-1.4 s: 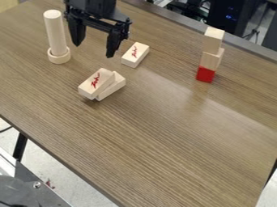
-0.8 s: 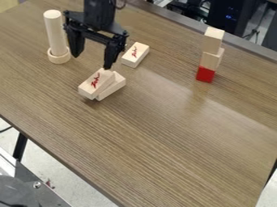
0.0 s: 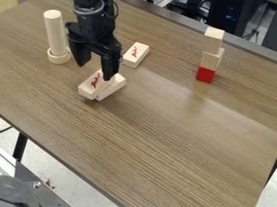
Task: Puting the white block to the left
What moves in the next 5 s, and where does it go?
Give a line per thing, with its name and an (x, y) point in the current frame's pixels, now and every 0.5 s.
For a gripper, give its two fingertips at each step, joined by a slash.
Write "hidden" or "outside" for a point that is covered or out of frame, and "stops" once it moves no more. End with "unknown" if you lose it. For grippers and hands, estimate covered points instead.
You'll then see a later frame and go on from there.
wooden block with red logo: (97, 83) (96, 83) (96, 82) (103, 66) (122, 39) (133, 44) (133, 47) (135, 46) (136, 45) (136, 45) (135, 47)
black robot gripper: (81, 66)/(106, 81) (85, 71)/(109, 85) (90, 74)/(108, 86) (99, 62)/(116, 71) (115, 36)/(136, 42) (125, 41)/(145, 47) (126, 44)/(145, 50) (128, 43)/(146, 50) (129, 42)/(148, 49) (129, 42)/(147, 49) (125, 41)/(148, 49)

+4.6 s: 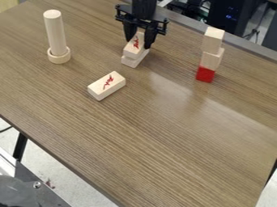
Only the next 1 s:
black robot gripper: (129, 42)/(147, 49) (124, 41)/(149, 49) (123, 40)/(150, 48)

